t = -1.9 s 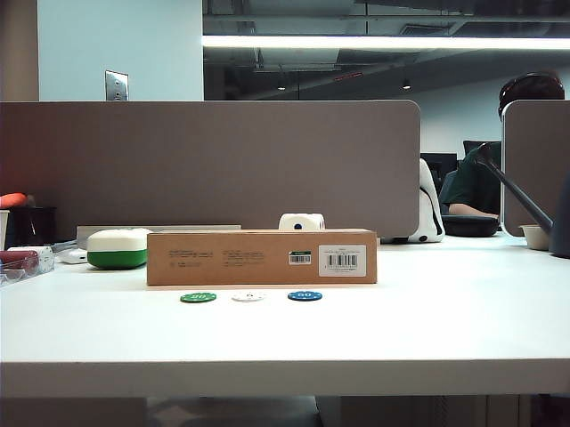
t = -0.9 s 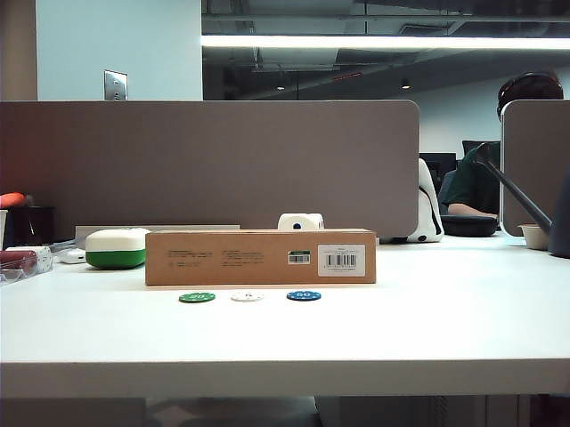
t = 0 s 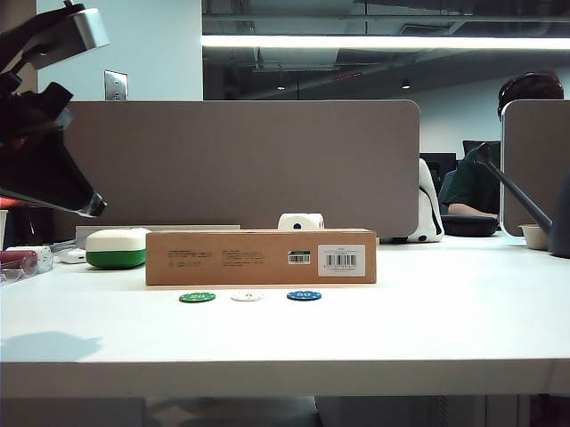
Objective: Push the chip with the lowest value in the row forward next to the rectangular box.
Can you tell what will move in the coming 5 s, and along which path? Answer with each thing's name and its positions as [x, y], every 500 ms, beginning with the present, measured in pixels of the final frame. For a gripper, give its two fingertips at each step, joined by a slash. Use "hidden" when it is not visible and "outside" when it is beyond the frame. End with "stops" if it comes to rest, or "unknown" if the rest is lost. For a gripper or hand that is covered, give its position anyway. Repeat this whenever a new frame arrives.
white poker chip: [248, 297] [248, 297] [248, 297] [248, 297] [248, 297] [248, 297] [249, 297] [254, 293] [262, 290] [268, 287] [269, 286]
robot's left gripper: [102, 208]/[102, 208] [102, 196]/[102, 196] stops
robot's right gripper: outside outside [532, 79]/[532, 79] [282, 238]/[282, 238] [238, 281]/[238, 281] [251, 299]/[251, 299] [247, 303]/[247, 303] [248, 302]/[248, 302] [259, 298]/[259, 298] [264, 295]/[264, 295] [264, 294]/[264, 294]

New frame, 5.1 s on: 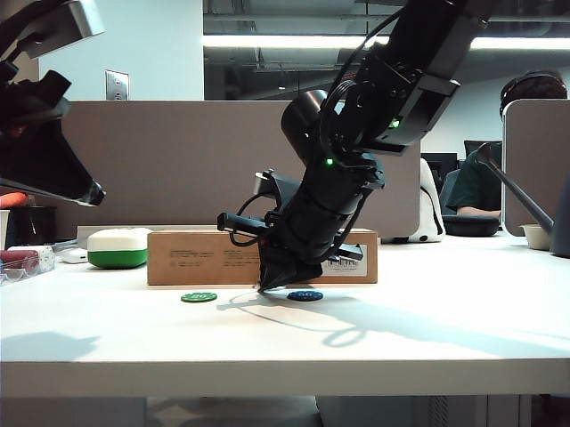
robot's left gripper: [101, 197]/[101, 197] [101, 197]/[101, 197] [101, 197]/[101, 197] [101, 197]/[101, 197] [101, 197]/[101, 197] [95, 177]/[95, 177] [17, 57]/[17, 57] outside outside outside outside
robot's right gripper: [264, 294]/[264, 294] [267, 254]/[267, 254] [283, 212]/[283, 212] [307, 199]/[307, 199] [383, 106]/[383, 106] [517, 33]/[517, 33] outside outside stops

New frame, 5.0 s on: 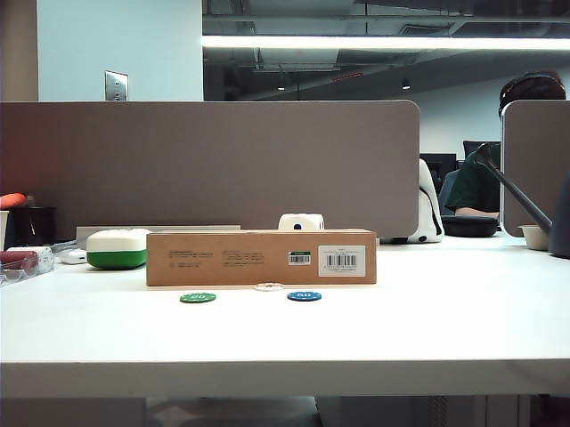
robot's right gripper: outside outside outside outside outside [557, 98]/[557, 98] outside outside outside stops

